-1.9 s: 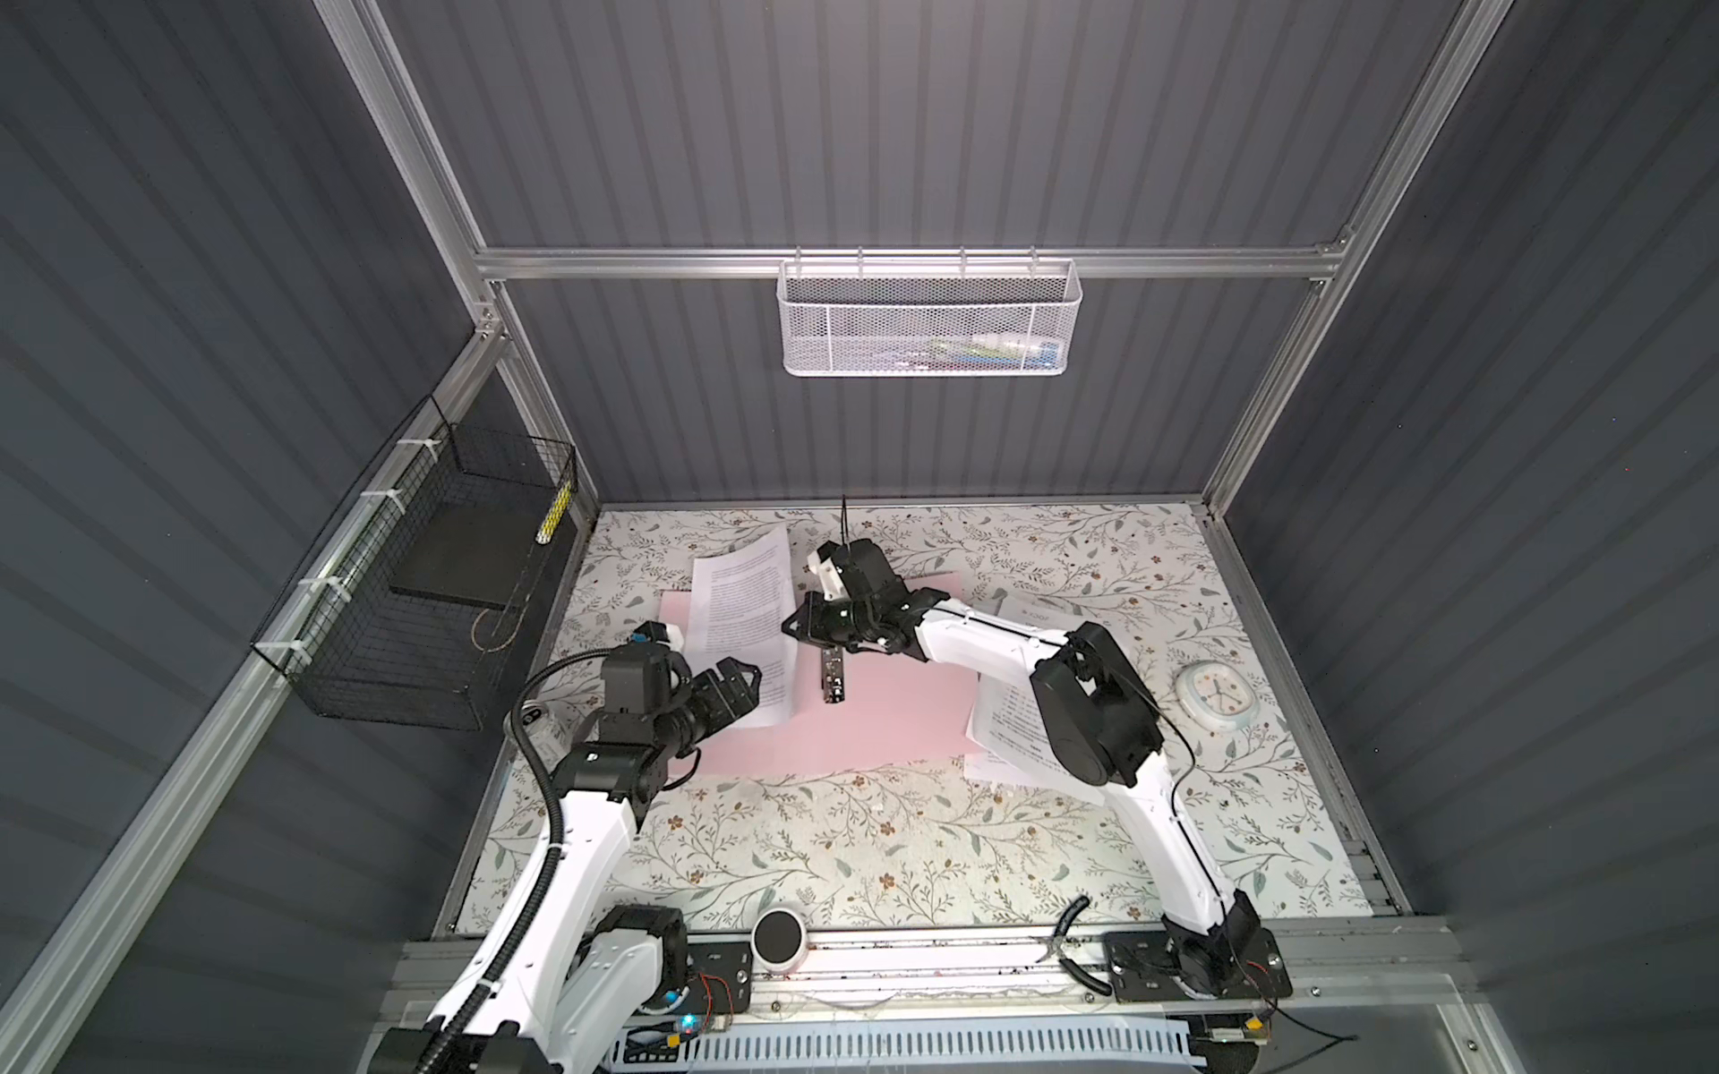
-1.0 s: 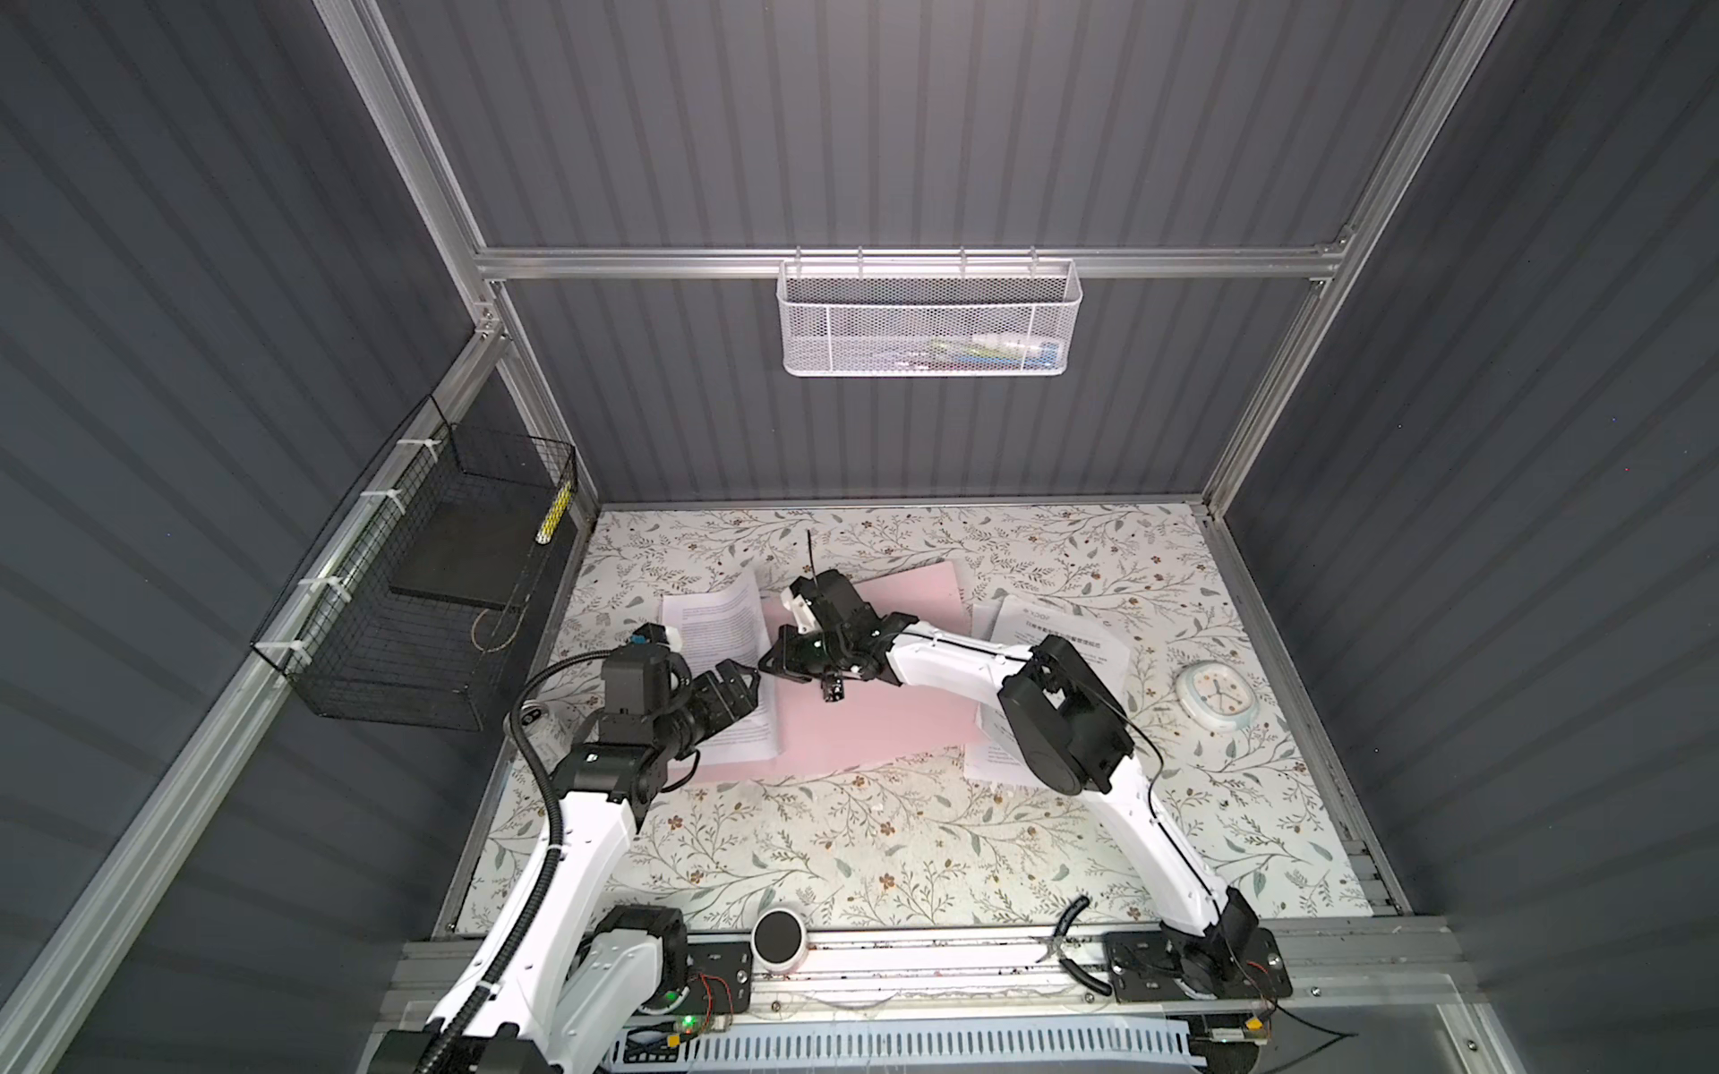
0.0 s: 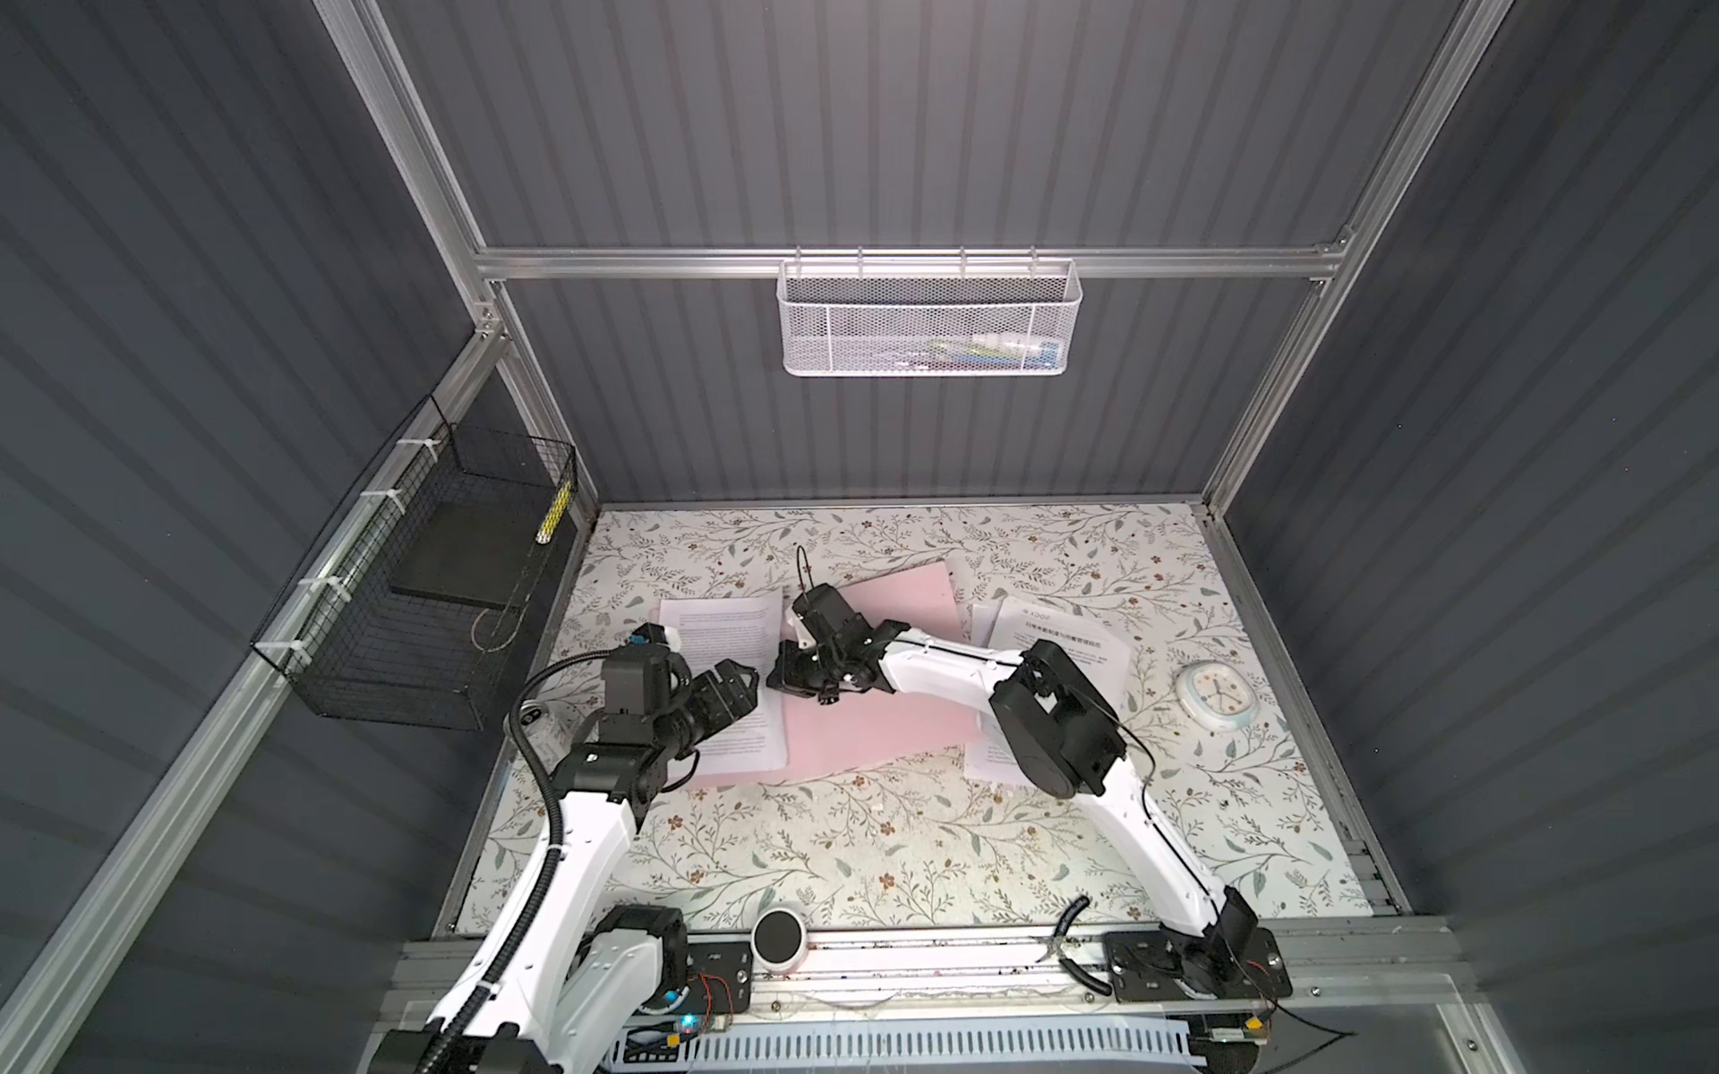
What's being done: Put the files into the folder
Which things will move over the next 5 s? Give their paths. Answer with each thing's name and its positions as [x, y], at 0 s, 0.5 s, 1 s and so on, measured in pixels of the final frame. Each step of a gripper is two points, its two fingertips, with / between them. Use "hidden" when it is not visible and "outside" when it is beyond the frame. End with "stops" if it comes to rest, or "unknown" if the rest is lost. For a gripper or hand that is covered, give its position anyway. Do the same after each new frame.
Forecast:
robot's left gripper: [707, 705]/[754, 675] [704, 705]/[752, 675] [704, 709]/[752, 680] [703, 714]/[752, 684] [727, 698]/[773, 673] [774, 691]/[820, 674] [787, 687]/[827, 673] [811, 673]/[843, 662] [821, 672]/[853, 659] [788, 639]/[825, 626] [737, 722]/[772, 708]
robot's right gripper: [765, 685]/[766, 685] [764, 686]/[765, 686] [754, 684]/[755, 684] [752, 687]/[770, 689] [838, 636]/[857, 637] [912, 690]/[917, 691] [903, 700]/[904, 700] [904, 700]/[905, 700] [861, 690]/[861, 690] [830, 693]/[833, 694] [821, 701]/[828, 702]

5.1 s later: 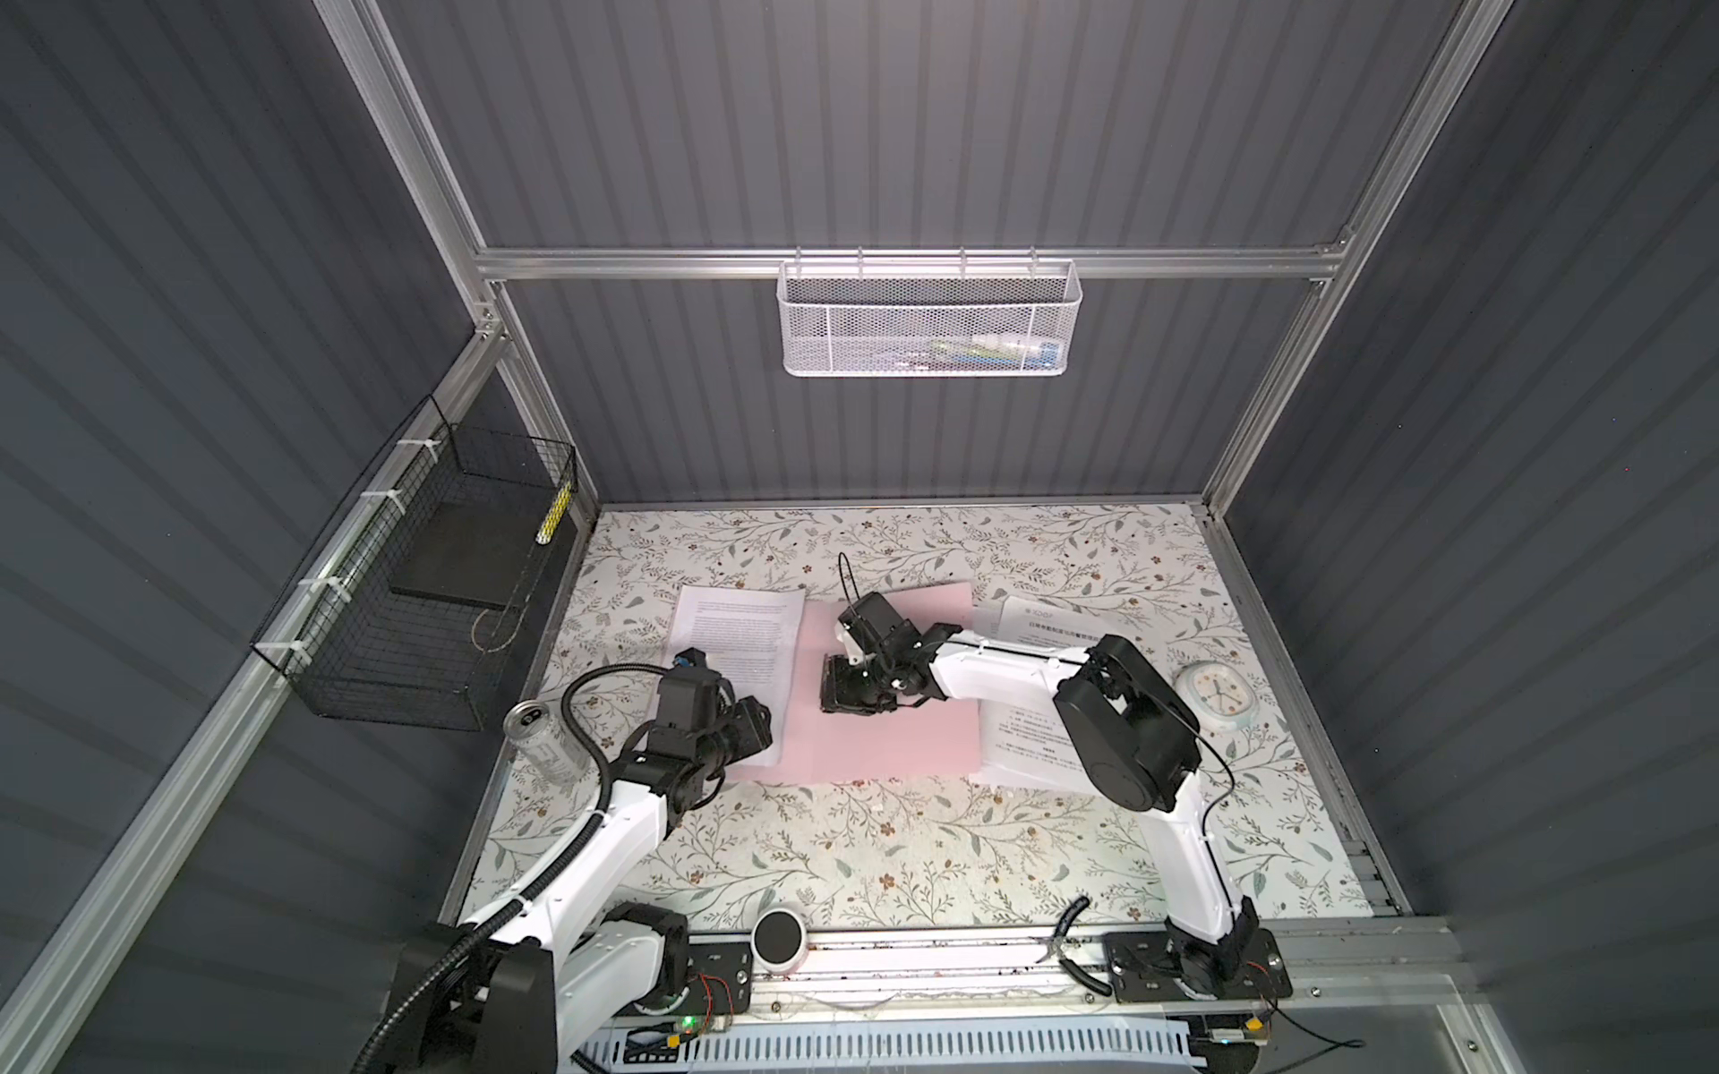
robot's right gripper: [821, 703]/[827, 704] [820, 706]/[826, 706] [820, 711]/[824, 711] [819, 710]/[820, 710] [823, 710]/[824, 710] [829, 707]/[829, 707] [843, 703]/[843, 703] [848, 695]/[861, 702] [841, 708]/[842, 708] [820, 682]/[820, 683] [818, 647]/[820, 649]

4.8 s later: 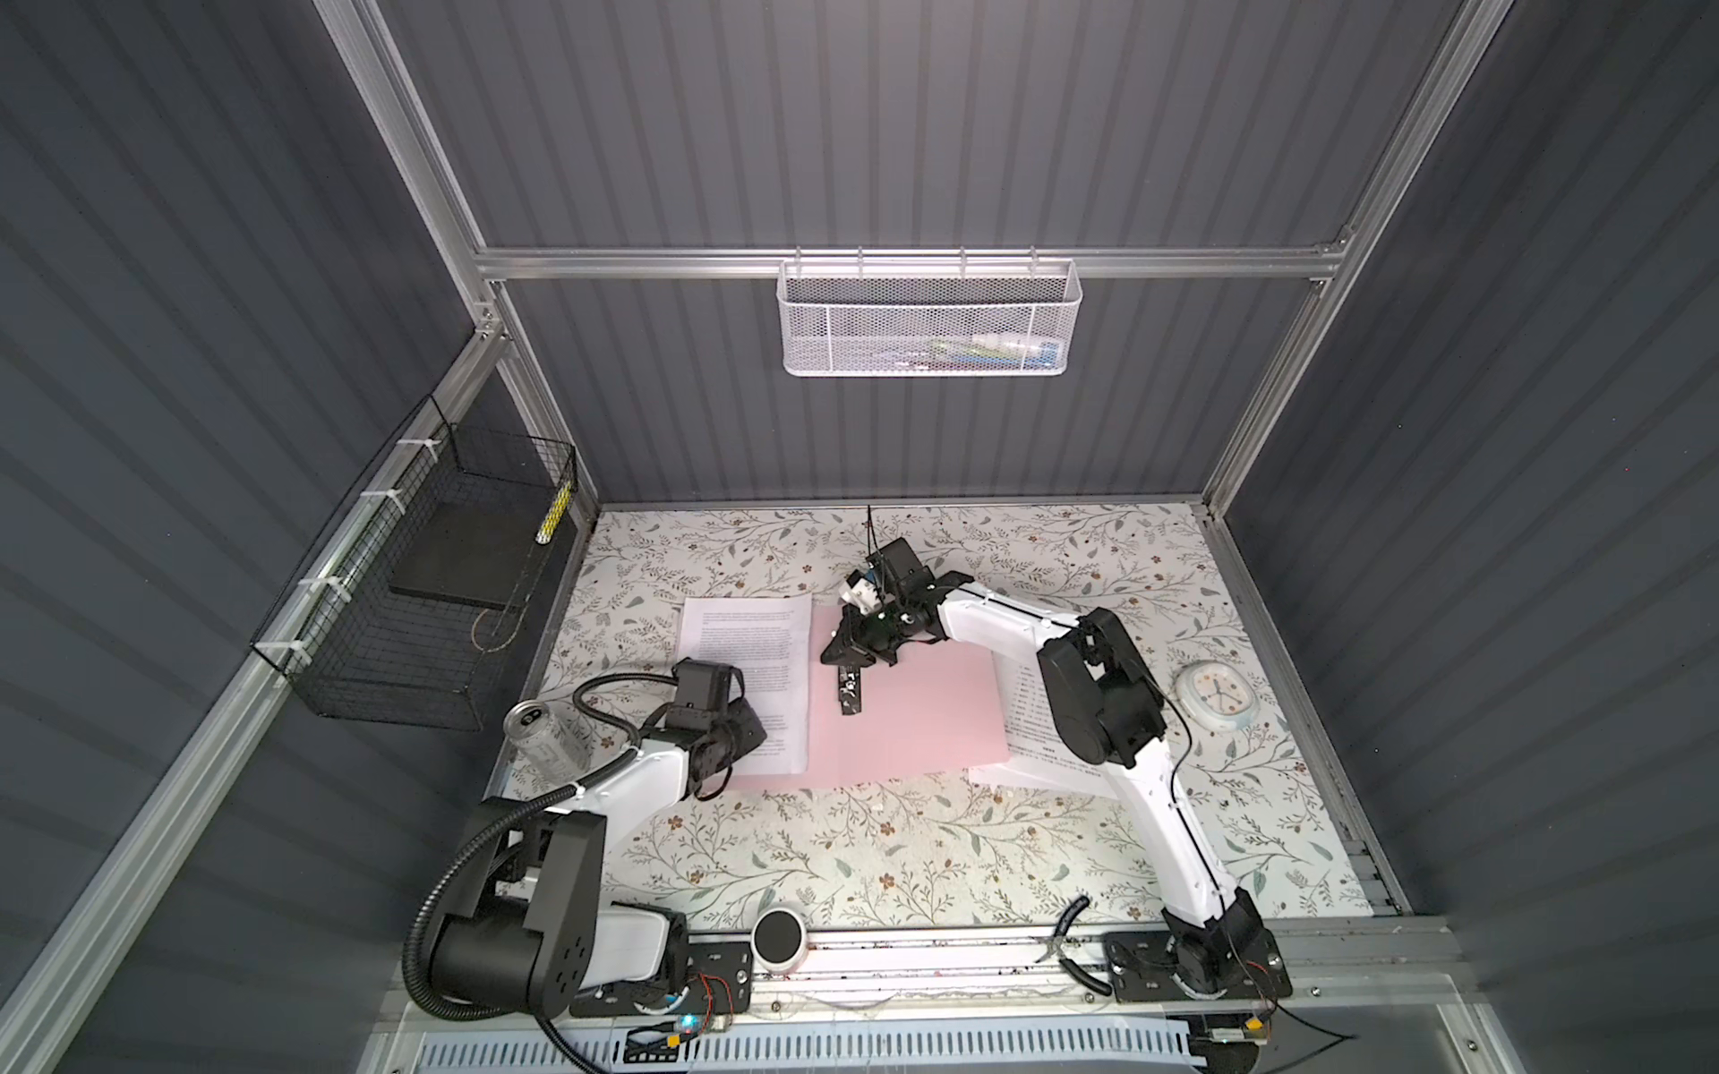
white sheet with bold title: [1058, 695] [1058, 695] [1058, 695] [1058, 695] [1058, 695] [1056, 693] [1054, 691] [1063, 686] [1096, 647] [1046, 645] [962, 662]
robot's left gripper: [736, 736]/[752, 725] [734, 737]/[754, 724] [723, 737]/[764, 713] [727, 700]/[772, 678] [745, 692]/[786, 674] stops
robot's right gripper: [820, 661]/[821, 661] [845, 610]/[858, 618] [1089, 658]/[1120, 680] [1119, 702]/[1149, 726] [1113, 709]/[1136, 729] [1108, 708]/[1126, 724] [1113, 715]/[1113, 715] [1121, 705]/[1122, 705] [1146, 617]/[1147, 618] [1075, 548]/[1075, 548] [1010, 617]/[1010, 617]

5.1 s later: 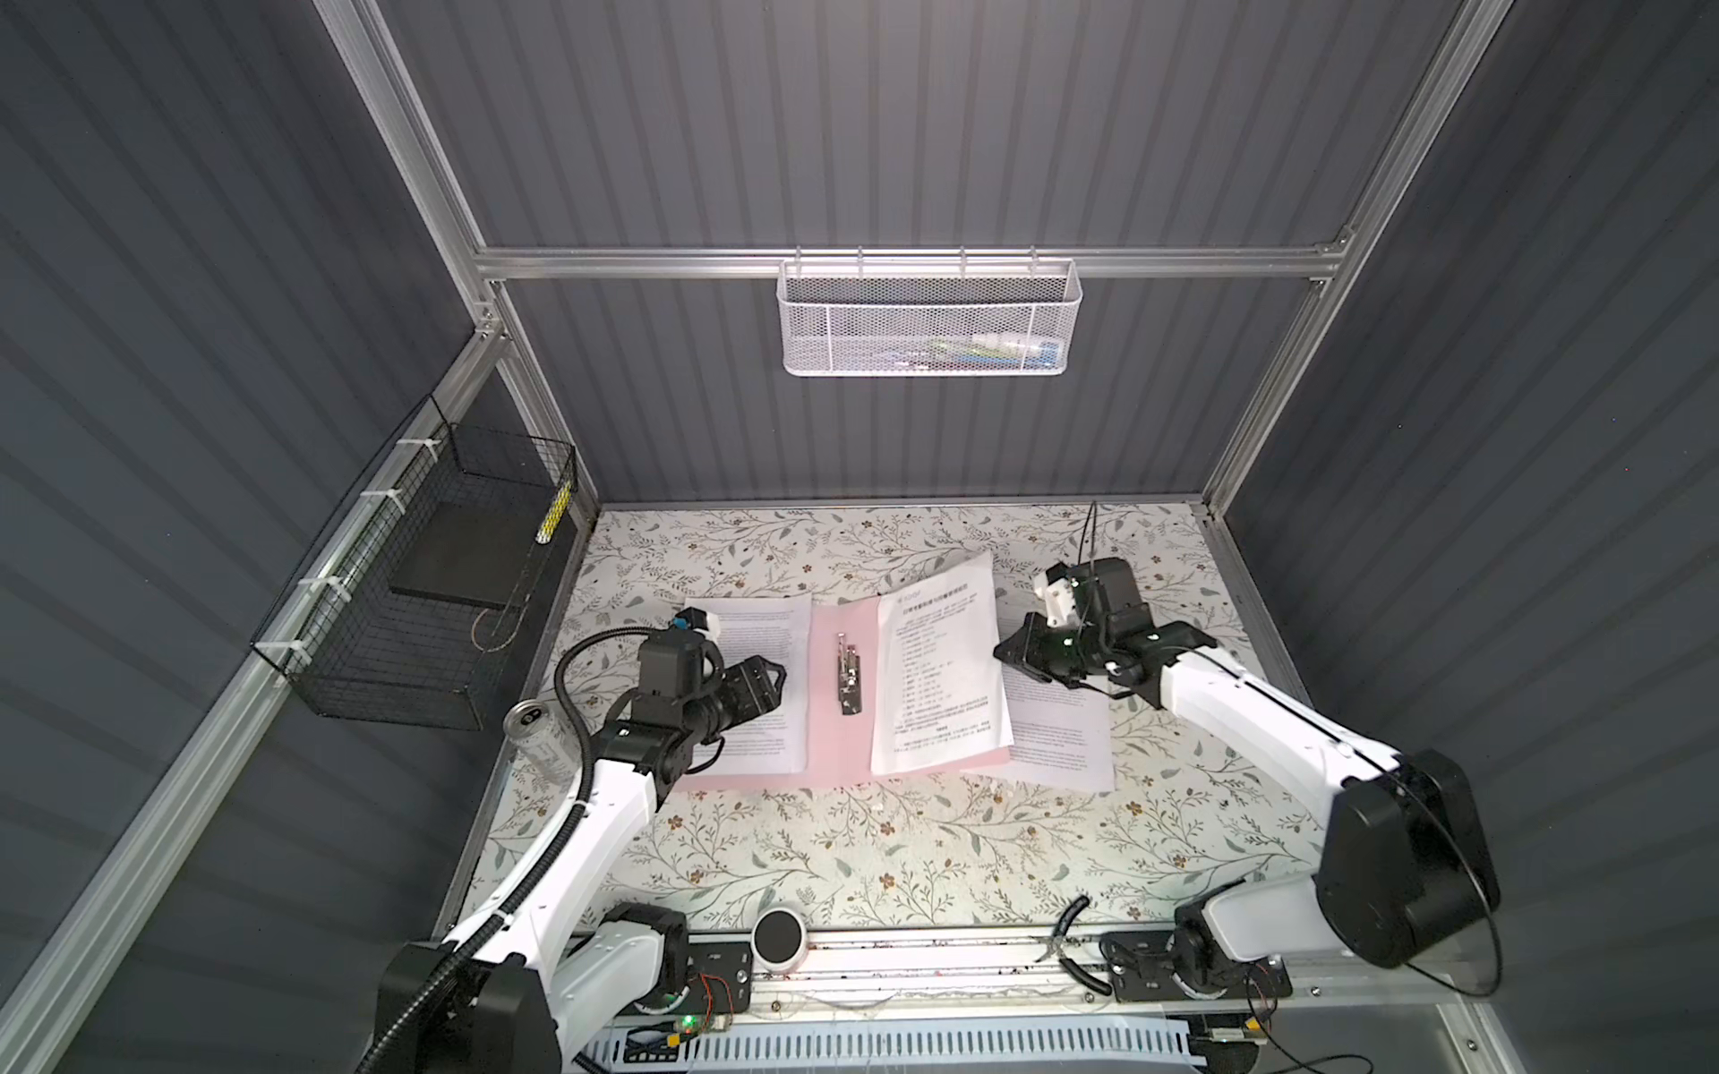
white sheet with bold title: [940, 666] [929, 674] [921, 677] [926, 678] [929, 675] [927, 652] [920, 651] [912, 650] [900, 641] [908, 652] [914, 661]
robot's right gripper: [996, 652]/[996, 652] [986, 658]/[986, 658] [965, 665]/[972, 669] [976, 676]/[985, 681] [970, 686]/[977, 689] [965, 653]/[965, 653] [943, 639]/[943, 639] [927, 634]/[927, 634] [912, 628]/[912, 629] [937, 645]/[937, 646] [958, 654]/[958, 654]

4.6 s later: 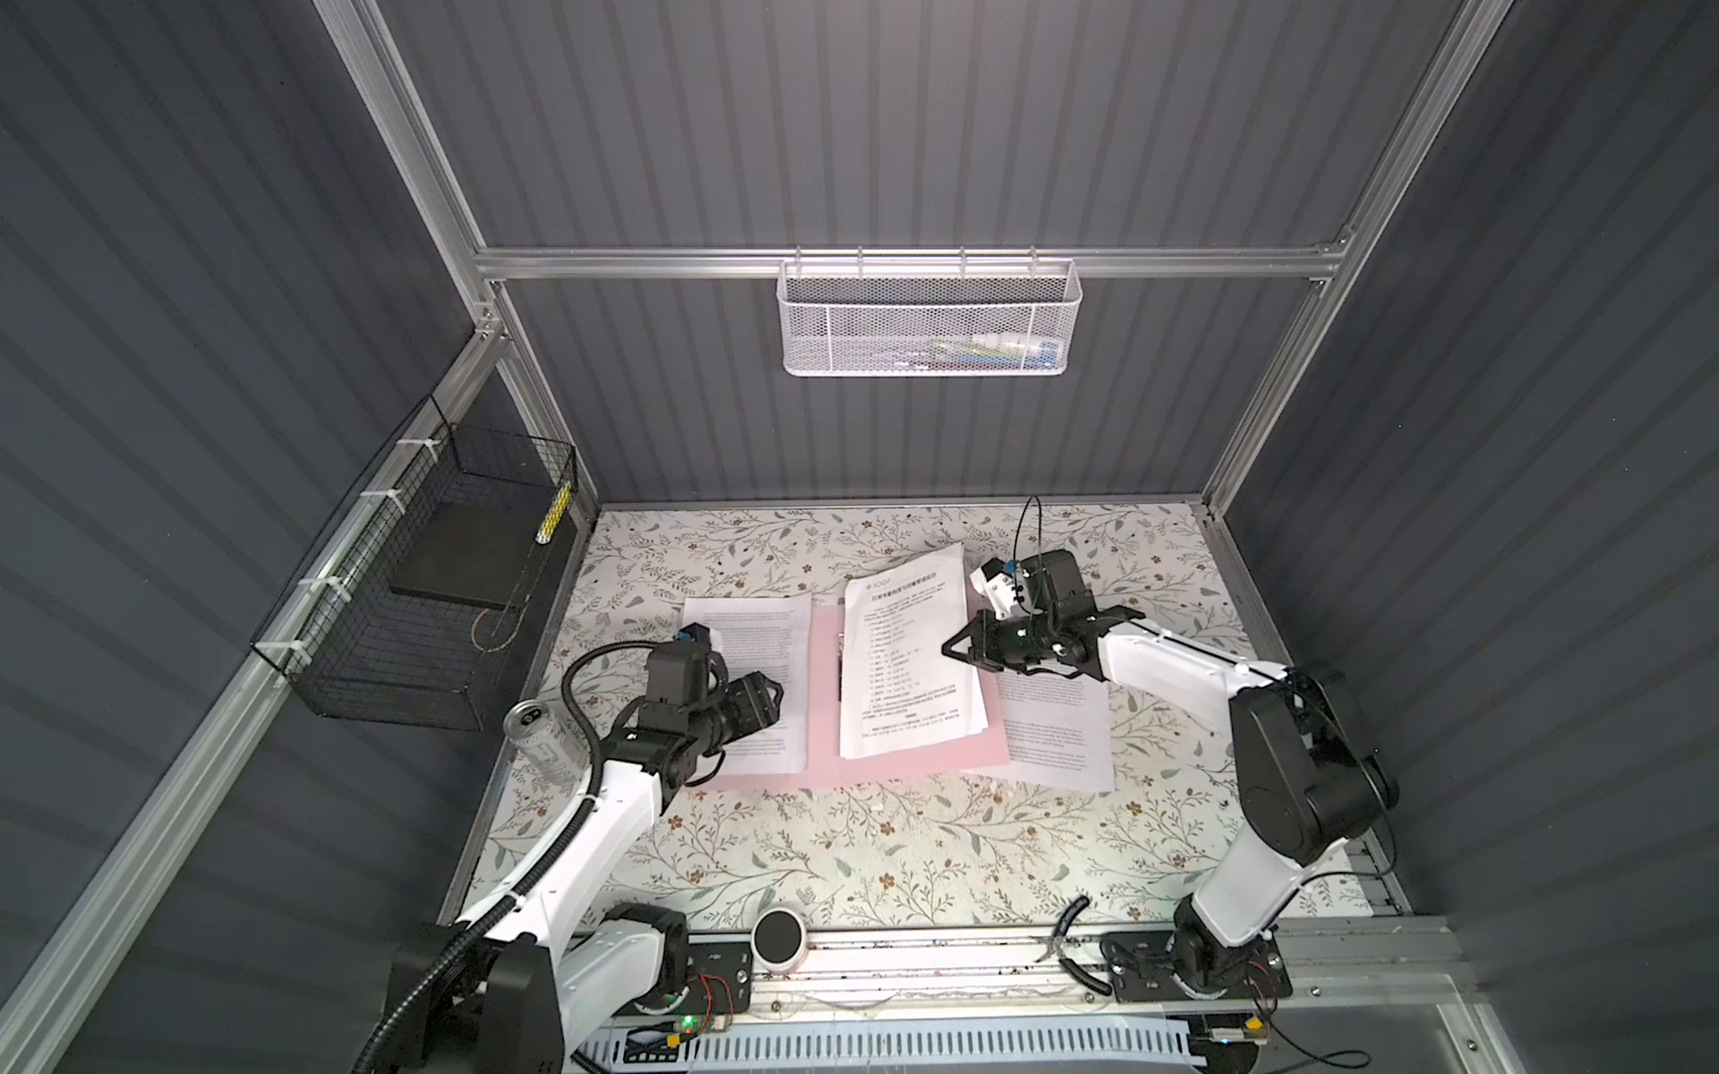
robot's right gripper: [943, 650]/[943, 651] [959, 659]/[959, 659] [955, 667]/[956, 668] [962, 672]/[963, 672] [966, 673]/[966, 673] [951, 683]/[951, 683] [951, 678]/[957, 681] [947, 666]/[970, 675] [951, 677]/[971, 683] [989, 671]/[1019, 681] [1104, 689]/[1133, 710]

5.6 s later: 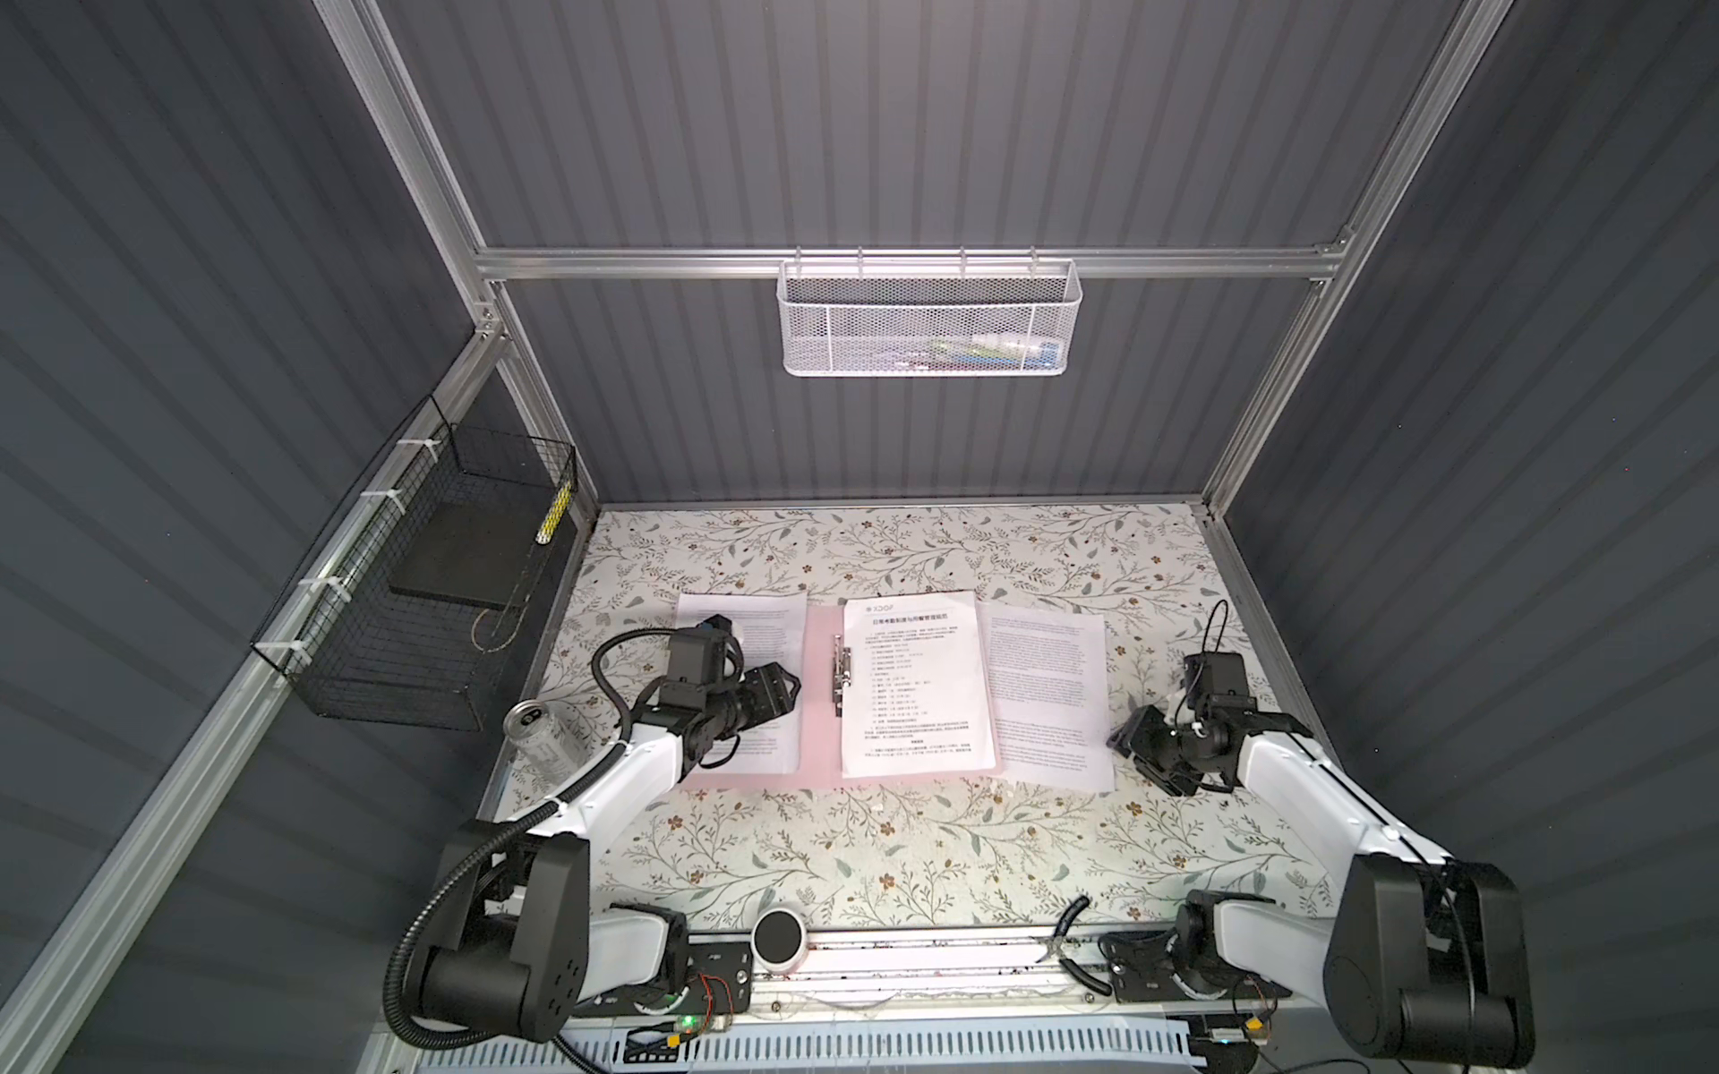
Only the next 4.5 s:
sheet with dense text: [1039, 695] [1039, 695] [1031, 685] [1031, 682] [1030, 679] [1027, 672] [1011, 632] [981, 572] [946, 584] [908, 643]
robot's right gripper: [1110, 743]/[1138, 766] [1090, 751]/[1112, 773] [1080, 738]/[1095, 758] [1080, 750]/[1095, 771] [1076, 744]/[1085, 759] [1075, 744]/[1075, 745] [1112, 615]/[1113, 615] [1007, 517]/[1008, 518] [976, 579]/[976, 579] [957, 678]/[957, 679]

